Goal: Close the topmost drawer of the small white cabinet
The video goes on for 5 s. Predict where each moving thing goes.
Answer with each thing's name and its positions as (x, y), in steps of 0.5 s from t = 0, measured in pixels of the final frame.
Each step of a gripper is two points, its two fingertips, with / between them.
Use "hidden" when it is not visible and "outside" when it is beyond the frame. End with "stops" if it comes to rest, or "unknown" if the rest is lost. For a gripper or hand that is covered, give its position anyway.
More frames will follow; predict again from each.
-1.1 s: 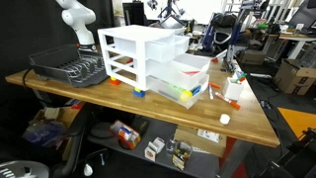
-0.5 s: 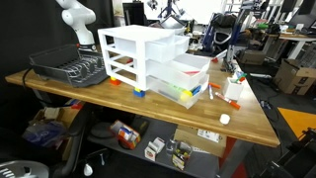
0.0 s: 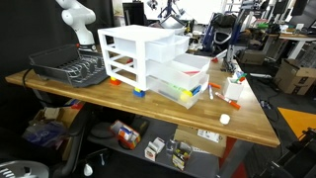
small translucent white drawer: (146, 46) (146, 46) (146, 46) (146, 46) (146, 46) (146, 46) (146, 46) (146, 46) (144, 46) (139, 45) (135, 44)
small translucent white drawer: (163, 42) (163, 42) (163, 42) (163, 42) (163, 42) (163, 42) (162, 41) (161, 41) (156, 40) (152, 39) (149, 39)
gripper: (294, 15)/(278, 14) (256, 24)/(237, 18) (232, 33)/(212, 22) (231, 33)/(211, 21) (217, 45)/(200, 28) (202, 46)/(196, 37) (195, 48)/(195, 48) (185, 50)/(185, 50) (177, 51)/(177, 51) (171, 50)/(171, 49) (166, 49)/(166, 49)

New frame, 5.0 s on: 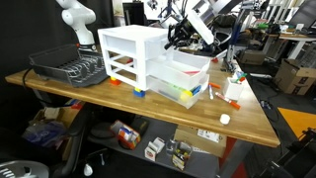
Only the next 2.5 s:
gripper: (166, 49)/(166, 49) (164, 48)/(164, 48) (168, 50)/(168, 49) (179, 45)/(179, 45) (201, 50)/(200, 50) (217, 46)/(217, 46)

